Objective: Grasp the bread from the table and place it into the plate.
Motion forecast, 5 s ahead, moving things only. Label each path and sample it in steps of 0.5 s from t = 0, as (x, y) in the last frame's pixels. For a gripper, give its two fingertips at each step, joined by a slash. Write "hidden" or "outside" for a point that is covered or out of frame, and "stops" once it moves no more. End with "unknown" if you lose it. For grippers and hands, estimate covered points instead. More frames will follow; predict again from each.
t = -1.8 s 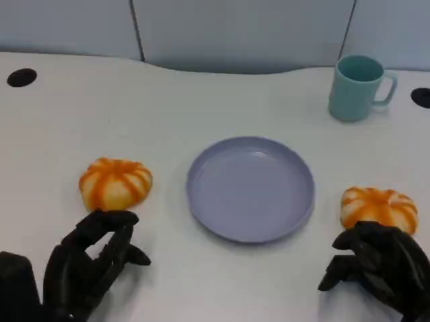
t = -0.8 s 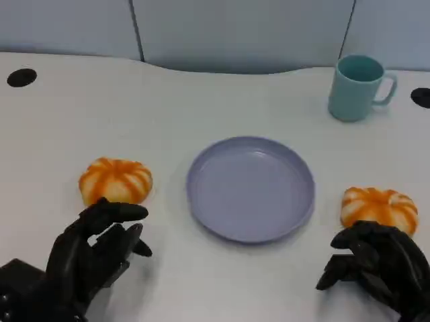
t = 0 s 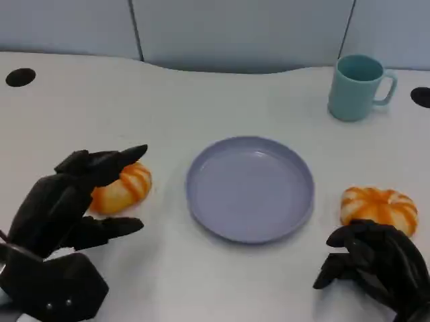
orange striped bread roll: (116, 185) (116, 185) (116, 185) (116, 185) (115, 185) (115, 185) (115, 184) (115, 184) (121, 188) (125, 177) (142, 140)
left gripper: (142, 225)/(146, 148) (120, 213)/(143, 138) (110, 207)/(139, 138) (110, 205)/(135, 145) (109, 203)/(131, 151) (110, 204)/(131, 156) (111, 205)/(131, 162) (112, 206)/(132, 167) (117, 207)/(134, 173) (122, 201)/(136, 168) (136, 171)/(150, 133)
right gripper: (316, 286)/(328, 242) (312, 287)/(325, 243) (312, 288)/(325, 244) (314, 291)/(327, 247) (316, 293)/(330, 250) (320, 298)/(334, 254) (324, 302)/(339, 258) (328, 306)/(344, 261) (330, 305)/(345, 260) (329, 304)/(344, 259) (324, 302)/(339, 256)

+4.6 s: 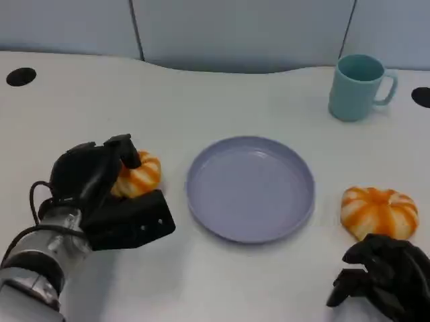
orange striped bread roll: (126, 174) (146, 132) (195, 140) (237, 150) (250, 166) (254, 181) (253, 195) (252, 204) stops
left gripper: (124, 200)/(136, 166) (139, 164)/(154, 124) (187, 170)/(203, 133) (227, 177)/(246, 143) (235, 189)/(259, 159) (240, 196)/(266, 168) (243, 194)/(268, 154) (249, 177)/(267, 129) (235, 150)/(250, 98) (202, 139)/(211, 86) (190, 154)/(163, 115)
right gripper: (329, 304)/(344, 259) (323, 301)/(338, 256) (319, 302)/(333, 256) (315, 302)/(329, 256) (310, 303)/(323, 257) (307, 305)/(320, 258) (307, 305)/(320, 258) (307, 305)/(320, 258) (309, 302)/(322, 255) (311, 299)/(324, 252) (312, 295)/(325, 249)

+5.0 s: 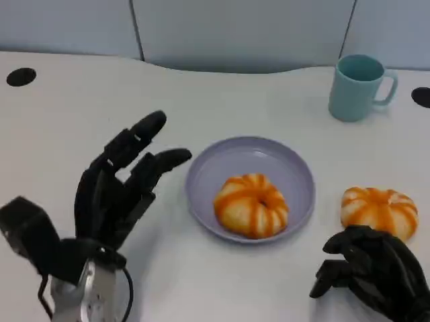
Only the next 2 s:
left gripper: (190, 154)/(163, 115) (139, 194)/(141, 163) (128, 215)/(133, 195) (127, 232)/(134, 219) (126, 234)/(133, 223)

